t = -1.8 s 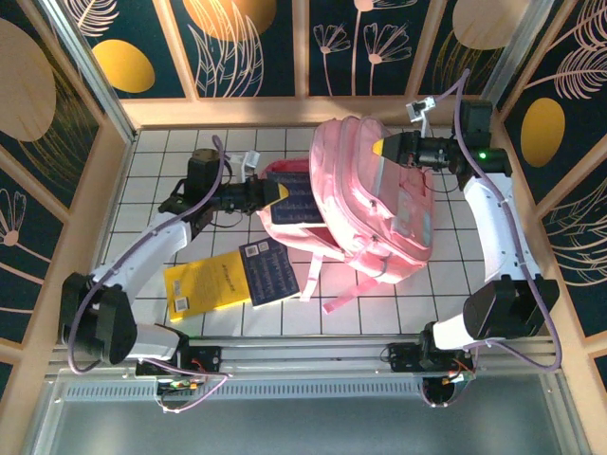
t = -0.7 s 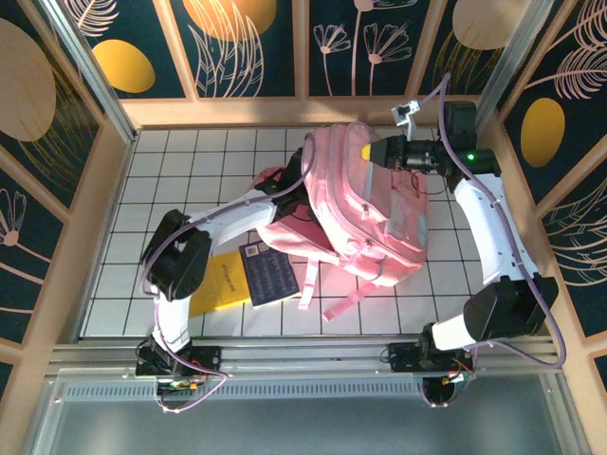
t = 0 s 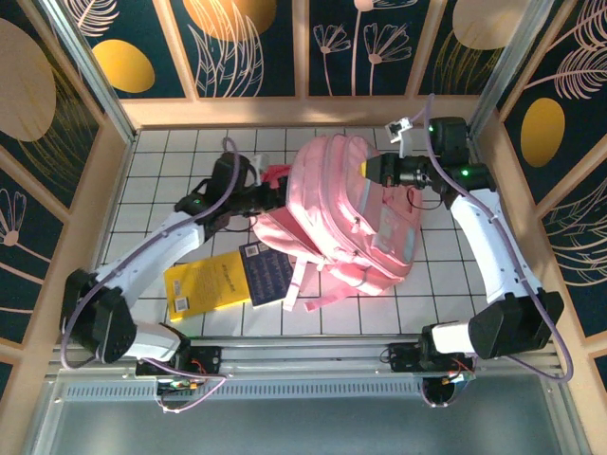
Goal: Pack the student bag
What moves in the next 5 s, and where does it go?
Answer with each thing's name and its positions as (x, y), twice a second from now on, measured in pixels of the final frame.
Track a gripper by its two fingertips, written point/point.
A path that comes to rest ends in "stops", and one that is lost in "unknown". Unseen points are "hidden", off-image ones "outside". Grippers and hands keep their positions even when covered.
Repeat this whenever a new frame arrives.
pink backpack: (345, 212) (355, 208) (363, 206) (382, 216) (386, 218) stops
robot's left gripper: (278, 199)/(302, 190) (254, 196)/(282, 187) (235, 197)/(266, 186) (217, 219)/(249, 204) (225, 238)/(254, 223) (244, 262)/(268, 243) (239, 281)/(263, 261) (244, 275)/(267, 256) stops
robot's right gripper: (361, 168)/(361, 168) (370, 164)/(370, 164) (377, 159)/(378, 158) (379, 163)/(395, 159) (317, 199)/(328, 196) (293, 254)/(304, 251) (291, 258)/(302, 256) (285, 257)/(293, 257) (283, 257)/(287, 258) (271, 265)/(278, 269) (280, 257)/(285, 260)

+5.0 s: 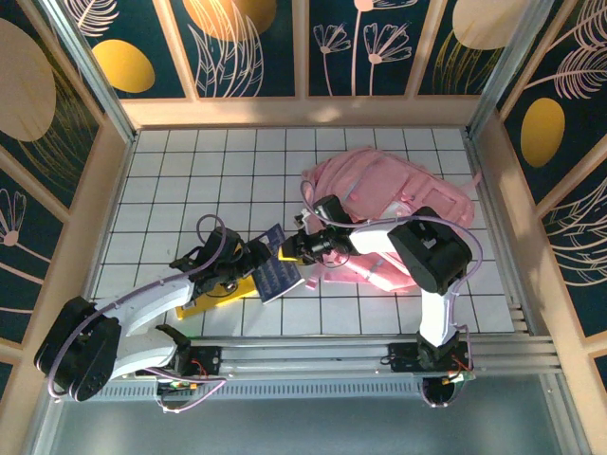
pink backpack: (386, 218) (386, 218) (386, 218) (386, 218) (386, 218) (386, 218) (386, 218) (386, 218) (386, 218) (382, 218) (365, 217)
navy blue book: (271, 264) (282, 228) (289, 199) (292, 182) (291, 176) (289, 176) (276, 171) (268, 186) (268, 200) (266, 202) (254, 196)
robot's left gripper: (243, 275)/(267, 256) (239, 274)/(263, 255) (253, 225)/(266, 205) (275, 203)/(278, 184) (277, 186)/(277, 180) (280, 185)/(280, 183) (275, 181)/(276, 179) (260, 197)/(262, 196) (258, 203)/(260, 202) (257, 206)/(259, 205) (249, 206)/(252, 205)
robot's right gripper: (280, 257)/(285, 260) (289, 250)/(291, 251) (308, 194)/(309, 195) (308, 180)/(309, 182) (303, 182)/(303, 184) (300, 184)/(300, 185) (308, 172)/(319, 188) (377, 144)/(389, 157) (360, 160)/(369, 168) (356, 166)/(361, 171) (344, 168)/(344, 168)

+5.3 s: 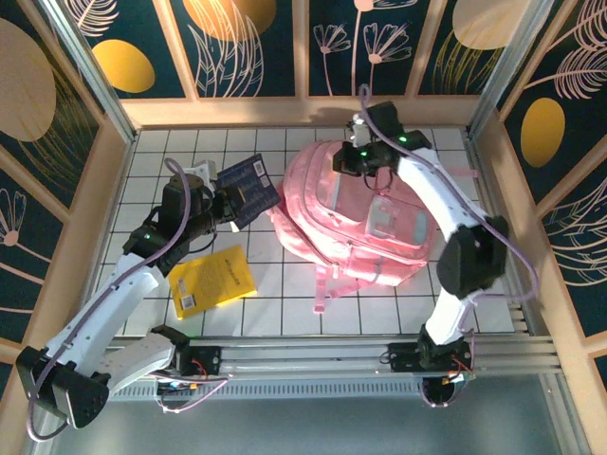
pink backpack: (354, 216) (349, 219) (344, 221) (341, 223) (341, 225) (341, 224) (343, 221) (355, 219) (379, 219) (398, 219) (398, 219)
navy blue book: (247, 192) (269, 205) (292, 217) (305, 225) hidden hidden hidden hidden hidden hidden hidden
robot's left gripper: (237, 195)/(240, 194) (253, 200)/(255, 199) (283, 220)/(284, 219) (318, 222)/(320, 221) (361, 228)/(368, 224) (345, 219)/(361, 211) (300, 205)/(317, 196) (256, 199)/(280, 191) (213, 222)/(244, 206) (209, 279)/(238, 261) (241, 271)/(267, 256)
robot's right gripper: (334, 167)/(334, 167) (365, 168)/(365, 168) (360, 165)/(360, 165) (352, 168)/(352, 168) (348, 169)/(349, 169) (352, 168)/(352, 168) (360, 166)/(360, 166) (359, 167)/(359, 167) (386, 160)/(387, 160) (358, 162)/(376, 160) (324, 211)/(339, 210)

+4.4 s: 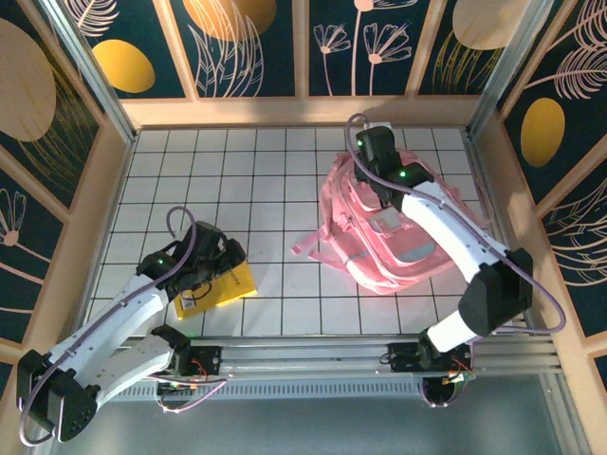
yellow book: (211, 282) (215, 280) (220, 279) (222, 278) (222, 278) (247, 265) (256, 263) (256, 263) (254, 263) (256, 260) (260, 256)
robot's left gripper: (207, 271)/(237, 253) (234, 270)/(261, 255) (240, 258)/(268, 243) (189, 290)/(217, 268) (191, 295)/(218, 274) (231, 278)/(255, 260) (224, 291)/(250, 273) (224, 291)/(252, 274) (224, 291)/(253, 275) (219, 283)/(249, 270) (211, 256)/(244, 246)
robot's right gripper: (366, 160)/(383, 159) (326, 206)/(340, 204) (324, 210)/(338, 209) (312, 228)/(324, 227) (299, 245)/(311, 244) (285, 250)/(296, 249) (281, 239)/(293, 238) (280, 242)/(291, 241) (280, 241)/(283, 242) (284, 244)/(284, 244) (294, 247)/(294, 248)

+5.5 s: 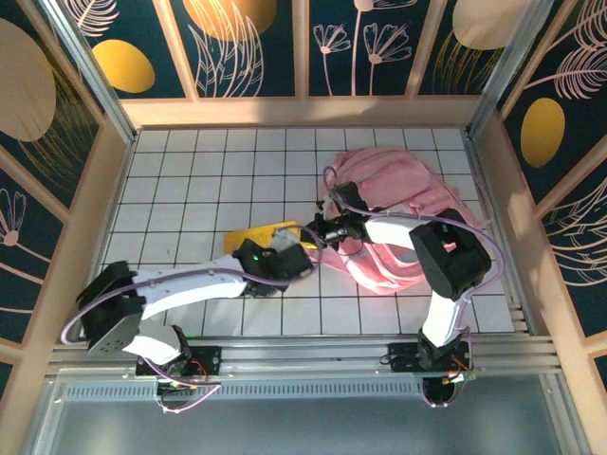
yellow book: (265, 251) (266, 245) (267, 238) (268, 230) (272, 204) (298, 220) (310, 238) (319, 239) (338, 199) (355, 185) (369, 177)
robot's left gripper: (251, 248)/(281, 265) (270, 252)/(291, 277) (264, 249)/(273, 258) (264, 240)/(268, 242) (260, 216)/(265, 217) (283, 231)/(287, 235) (296, 247)/(298, 252) (291, 239)/(298, 253) (286, 209)/(304, 215) (304, 199)/(310, 194) (302, 203)/(311, 200)
robot's right gripper: (299, 241)/(299, 241) (300, 233)/(300, 233) (299, 231)/(299, 231) (303, 210)/(316, 220) (334, 190)/(348, 194) (321, 218)/(336, 197) (314, 243)/(317, 216) (321, 237)/(320, 232) (349, 184)/(351, 184) (368, 177)/(369, 177) (386, 172)/(386, 173)

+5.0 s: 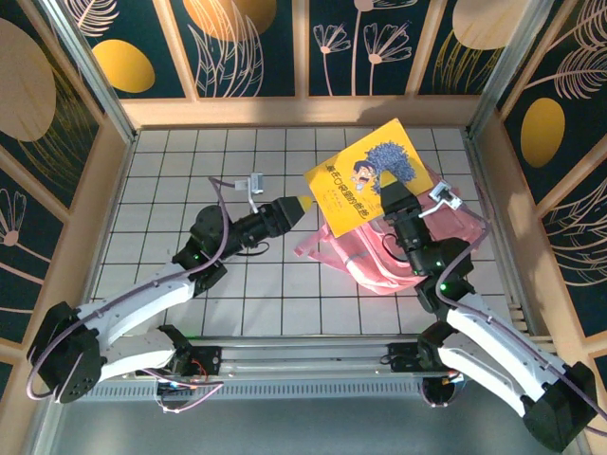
pink backpack: (398, 219) (398, 219) (398, 219) (398, 219) (398, 219) (398, 219) (398, 219) (386, 219) (371, 218) (347, 224) (334, 232)
yellow book: (369, 177) (361, 179) (354, 181) (331, 180) (290, 190) (275, 203) (280, 210) (272, 209) (262, 206) (244, 200) (232, 197)
robot's left gripper: (302, 203)/(310, 200) (317, 201)/(319, 200) (322, 193)/(320, 193) (318, 193)/(318, 193) (273, 187)/(276, 187) (258, 207)/(261, 206) (263, 213)/(266, 213) (264, 213)/(267, 213) (254, 212)/(257, 212) (220, 200)/(224, 199) (217, 203)/(221, 203)
robot's right gripper: (386, 172)/(386, 173) (382, 171)/(381, 172) (369, 176)/(368, 177) (369, 173)/(369, 178) (408, 139)/(419, 152) (399, 155)/(406, 168) (384, 157)/(389, 166) (382, 162)/(383, 163) (352, 162)/(352, 162) (302, 177)/(302, 177) (302, 207)/(302, 207)

